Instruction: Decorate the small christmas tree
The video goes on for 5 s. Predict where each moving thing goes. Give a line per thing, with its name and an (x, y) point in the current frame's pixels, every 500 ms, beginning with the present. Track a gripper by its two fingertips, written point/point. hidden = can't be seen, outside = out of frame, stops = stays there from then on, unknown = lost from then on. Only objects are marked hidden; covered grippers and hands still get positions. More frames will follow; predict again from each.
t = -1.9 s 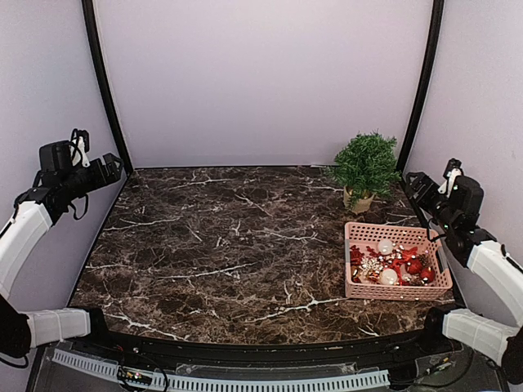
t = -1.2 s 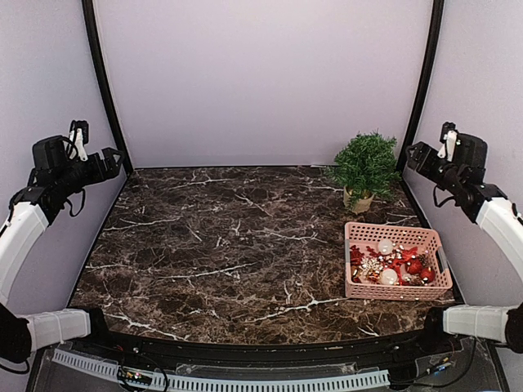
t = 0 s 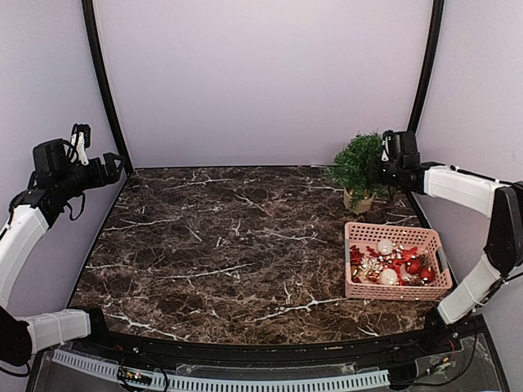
small potted christmas tree: (363, 171) (343, 170) (308, 180) (274, 192) (253, 209) (246, 215) (251, 221) stops
string of fairy lights: (392, 265) (392, 265) (392, 265) (392, 265) (392, 265) (392, 265) (392, 265) (392, 265) (392, 265) (391, 243) (390, 219)
robot's left gripper: (98, 165)/(124, 159) (98, 165)/(124, 160) (99, 167)/(125, 162) (99, 167)/(125, 162) (100, 168)/(126, 163) (99, 168)/(126, 163) (99, 168)/(126, 163) (96, 168)/(123, 164) (95, 168)/(122, 164) (99, 169)/(125, 165) (110, 167)/(136, 166)
robot's right gripper: (370, 167)/(379, 169) (361, 165)/(361, 165) (321, 163)/(321, 163) (287, 182)/(287, 182) (266, 200)/(266, 200) (255, 213)/(255, 213) (256, 218)/(268, 212) (296, 203)/(324, 200) (376, 219)/(406, 230) (389, 248)/(415, 260) (397, 238)/(397, 238)

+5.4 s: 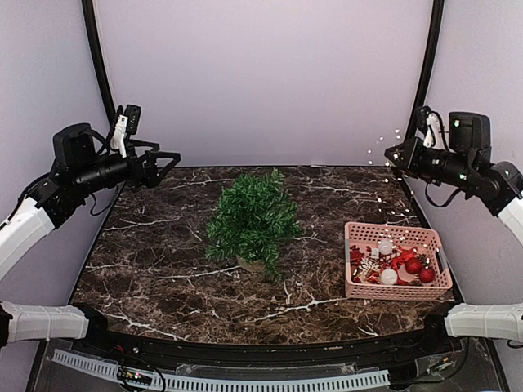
string of fairy lights: (390, 202) (318, 127) (306, 127) (304, 121) (303, 124) (310, 129) (335, 135) (334, 179) (306, 223) (287, 236) (281, 242)
robot's left gripper: (159, 147)/(179, 157) (224, 152)/(236, 172) (263, 168)/(270, 191) (282, 151)/(295, 171) (300, 164)/(302, 182) (301, 170)/(301, 171) (294, 143)/(294, 143) (306, 170)/(306, 171) (253, 196)/(253, 196) (243, 234)/(243, 234) (241, 249)/(241, 249)
robot's right gripper: (386, 153)/(386, 153) (328, 71)/(328, 71) (303, 57)/(303, 57) (300, 53)/(300, 53) (297, 59)/(297, 59) (300, 63)/(300, 63) (368, 59)/(368, 59) (368, 103)/(373, 102) (353, 172)/(383, 173) (312, 190)/(331, 190) (276, 193)/(287, 197)

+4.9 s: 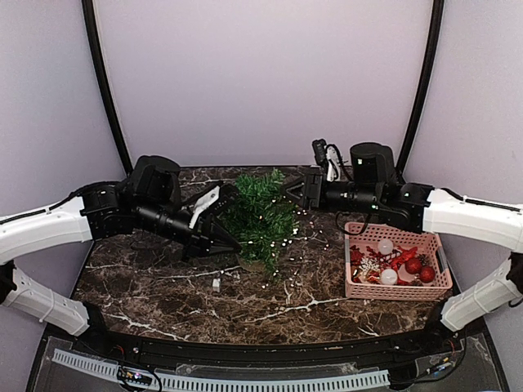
string of fairy lights: (282, 242) (278, 246) (279, 249) (282, 246) (291, 242) (295, 245) (290, 250) (283, 254) (280, 258) (286, 266) (294, 274)
robot's left gripper: (241, 248)/(241, 248) (242, 252)/(242, 253) (241, 254)/(241, 255) (237, 249)/(237, 249) (236, 251)/(236, 252) (235, 250)/(235, 250) (238, 273)/(238, 274) (242, 280)/(242, 281) (241, 284)/(241, 285) (235, 296)/(235, 297) (244, 315)/(244, 316)
robot's right gripper: (280, 191)/(291, 194) (264, 201)/(273, 206) (269, 204)/(269, 205) (308, 181)/(308, 181) (367, 176)/(367, 176) (395, 183)/(395, 183) (366, 195)/(392, 204) (304, 213)/(322, 216) (293, 210)/(304, 213) (308, 222)/(308, 222) (330, 235)/(330, 235)

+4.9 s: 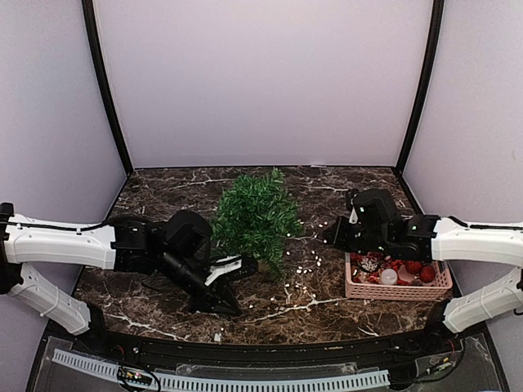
string of fairy lights: (290, 273) (308, 255) (328, 225) (333, 219) (318, 242) (304, 266) (293, 266) (286, 252) (278, 239) (270, 247) (262, 270)
robot's left gripper: (241, 313)/(241, 314) (252, 309)/(252, 310) (268, 261)/(268, 262) (267, 264)/(267, 265) (273, 267)/(273, 268) (274, 257)/(274, 258) (274, 249)/(274, 249) (270, 227)/(270, 227) (242, 200)/(242, 201) (214, 232)/(214, 233) (195, 232)/(196, 233)
robot's right gripper: (325, 233)/(325, 233) (353, 230)/(353, 230) (407, 176)/(407, 176) (404, 186)/(423, 196) (351, 212)/(364, 212) (294, 251)/(296, 236) (289, 252)/(292, 249) (293, 232)/(296, 230) (299, 228)/(301, 227) (304, 231)/(304, 231) (280, 272)/(280, 272)

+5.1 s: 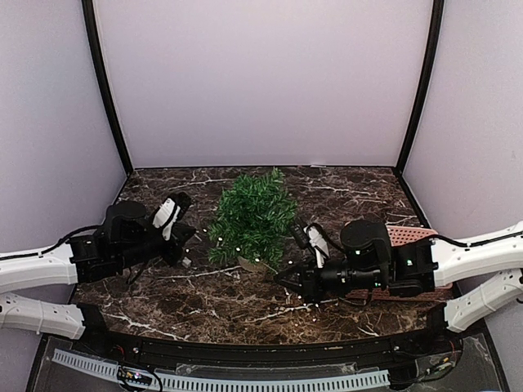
string of fairy lights: (261, 275) (266, 282) (273, 283) (273, 283) (274, 284) (275, 291) (280, 287) (285, 282) (294, 278) (295, 263) (295, 247)
robot's left gripper: (194, 229)/(194, 230) (210, 242)/(210, 242) (209, 234)/(217, 244) (199, 232)/(215, 244) (210, 255)/(220, 259) (214, 257)/(221, 260) (217, 258)/(218, 258) (216, 256)/(216, 256) (213, 254)/(214, 255) (210, 253)/(211, 253) (206, 251)/(212, 253)
robot's right gripper: (275, 279)/(275, 279) (278, 291)/(278, 291) (281, 291)/(281, 291) (282, 288)/(282, 288) (280, 294)/(280, 294) (277, 305)/(277, 305) (285, 301)/(285, 301) (309, 282)/(309, 282) (324, 277)/(324, 277) (336, 249)/(336, 249) (324, 212)/(324, 212)

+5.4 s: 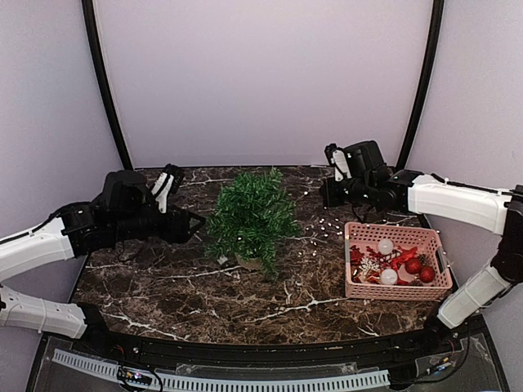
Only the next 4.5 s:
string of fairy lights: (295, 233) (293, 222) (293, 217) (291, 214) (291, 212) (289, 212) (286, 210) (295, 204) (305, 198) (308, 190)
robot's left gripper: (184, 212)/(204, 220) (238, 135)/(257, 143) (275, 155)/(287, 161) (283, 164)/(289, 167) (290, 171)/(291, 172) (291, 170)/(292, 170) (291, 171)/(291, 171) (289, 171)/(290, 171) (288, 166)/(288, 167) (280, 151)/(292, 161)
robot's right gripper: (321, 190)/(321, 190) (304, 181)/(304, 181) (295, 169)/(295, 169) (293, 164)/(293, 164) (292, 162)/(292, 162) (290, 170)/(294, 169) (306, 177)/(309, 177) (346, 188)/(349, 187) (361, 182)/(361, 182) (343, 146)/(343, 146)

